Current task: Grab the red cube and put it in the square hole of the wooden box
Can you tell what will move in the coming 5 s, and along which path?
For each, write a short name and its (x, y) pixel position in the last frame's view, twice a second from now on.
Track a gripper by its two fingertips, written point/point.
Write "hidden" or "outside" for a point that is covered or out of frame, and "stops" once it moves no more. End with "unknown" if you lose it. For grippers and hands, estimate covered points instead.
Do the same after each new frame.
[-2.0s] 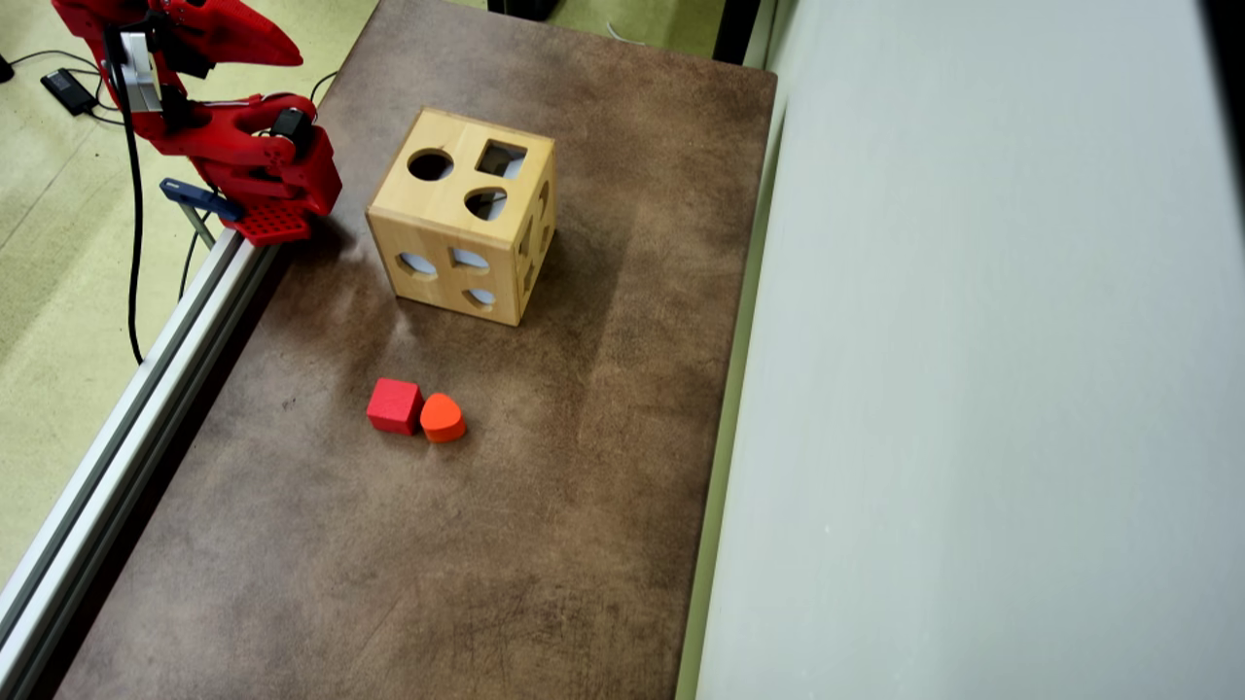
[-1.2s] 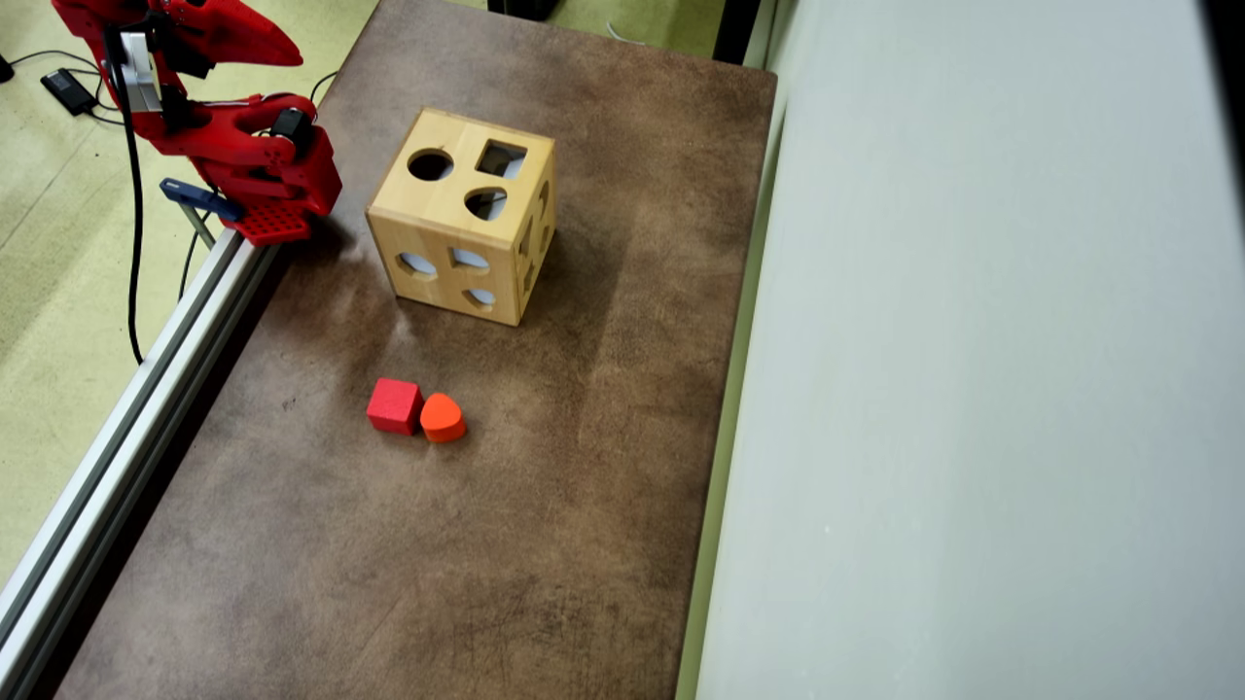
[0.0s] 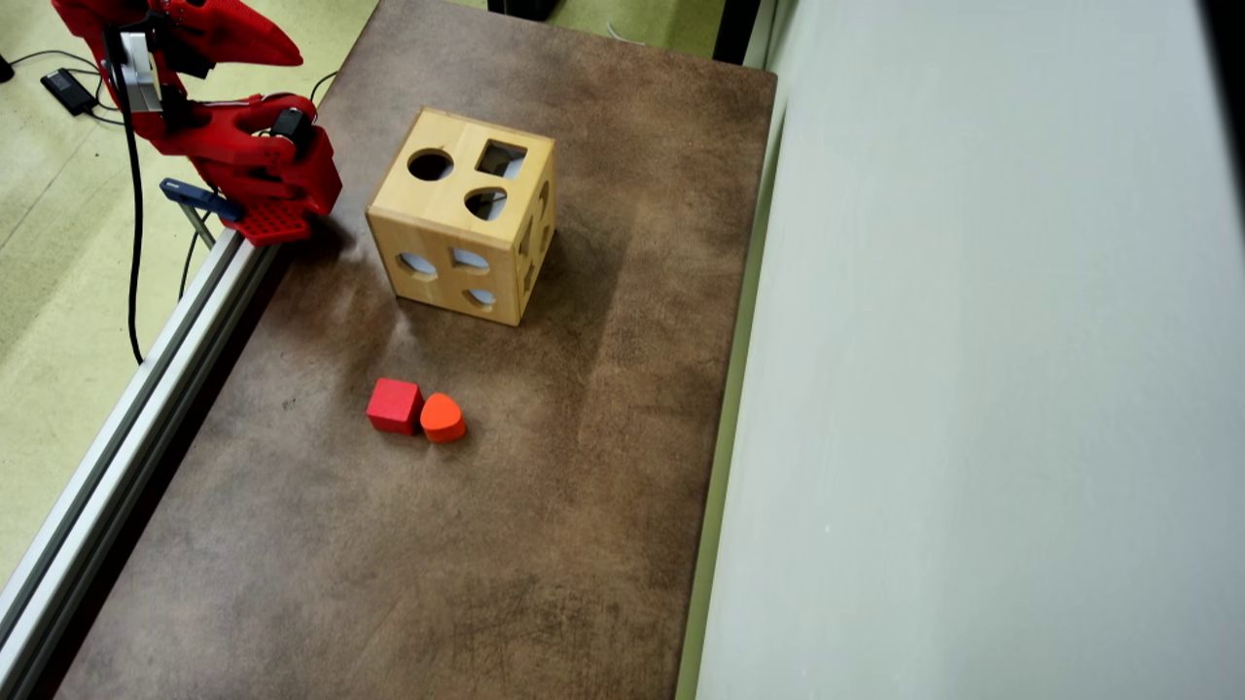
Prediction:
gripper: (311, 65)/(311, 65) (311, 64)/(311, 64) (320, 67)/(320, 67) (304, 137)/(303, 138) (293, 203)/(293, 204) (303, 250)/(302, 251) (320, 292)/(297, 314) (328, 312)/(293, 343) (349, 340)/(314, 375) (383, 341)/(348, 386) (391, 335)/(355, 392)

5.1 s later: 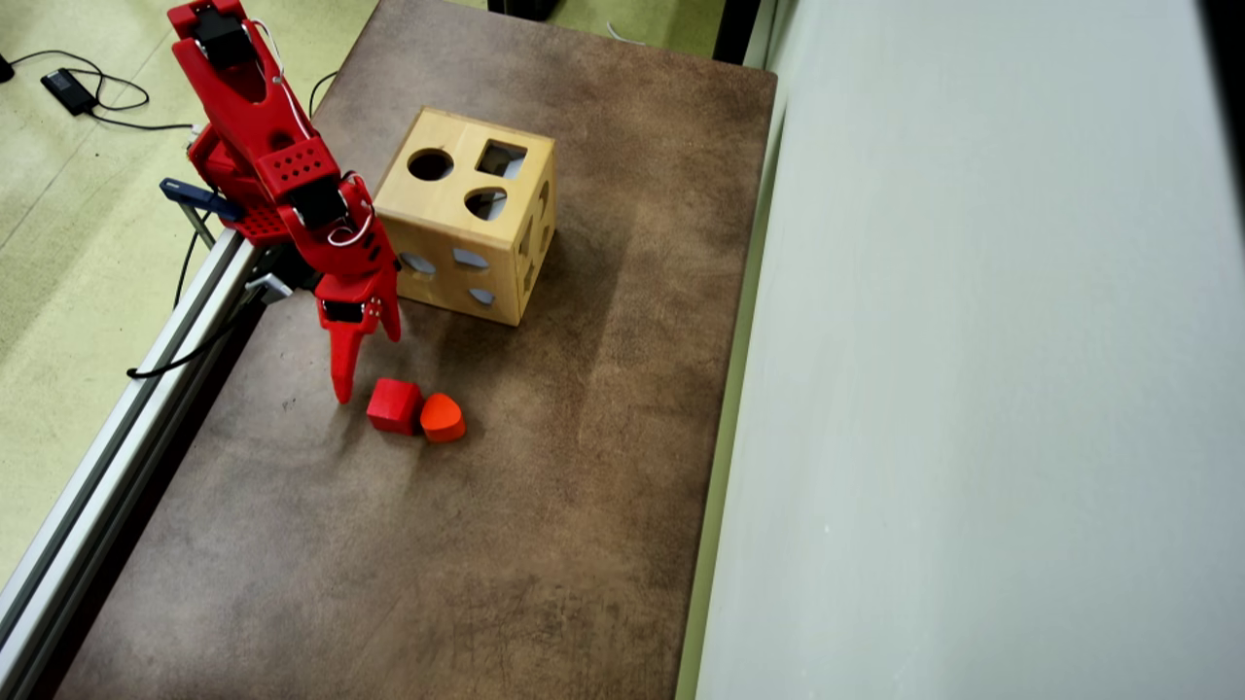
red cube: (395, 406) (395, 406) (395, 406) (395, 406) (395, 406) (395, 406) (395, 406) (398, 403) (402, 399) (406, 396) (400, 365)
gripper: (390, 336)/(354, 393) (392, 357)/(354, 413) (396, 364)/(360, 421) (415, 343)/(390, 402) (394, 350)/(360, 409) (401, 366)/(367, 425) (401, 367)/(368, 426) (403, 370)/(371, 430) (404, 370)/(374, 427) (408, 373)/(396, 396) (405, 365)/(393, 388)

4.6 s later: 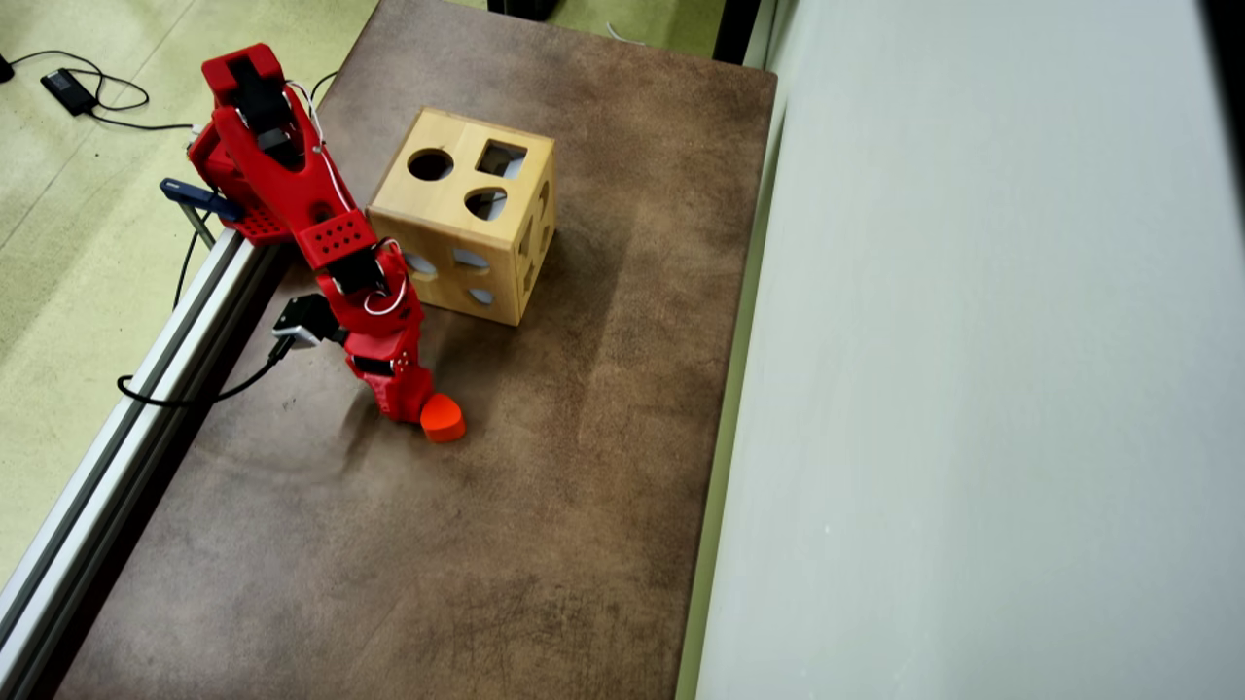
red cube: (407, 395) (398, 357) (385, 313) (397, 275) (437, 222) (487, 154) (493, 124) (496, 136) (496, 144) (497, 151) (500, 156)
gripper: (409, 373)/(396, 396) (404, 354)/(393, 377) (381, 300)/(379, 323) (373, 284)/(377, 303) (435, 226)/(446, 235) (475, 159)/(497, 160) (473, 129)/(498, 129) (479, 132)/(506, 133) (472, 147)/(499, 150) (475, 154)/(501, 159) (474, 159)/(501, 166)

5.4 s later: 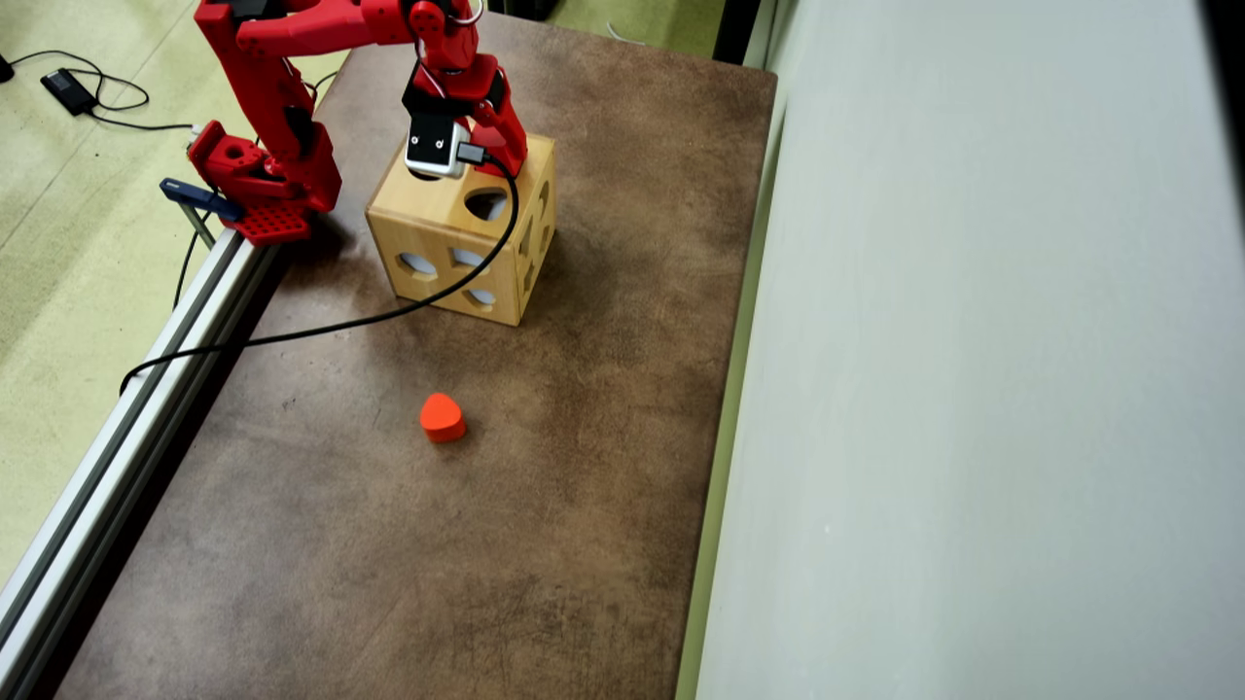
gripper: (462, 168)/(488, 177) (462, 168)/(488, 176) (453, 170)/(494, 185) (446, 142)/(453, 143) (402, 81)/(403, 81) (356, 70)/(357, 69) (333, 80)/(334, 79) (316, 70)/(316, 69) stops

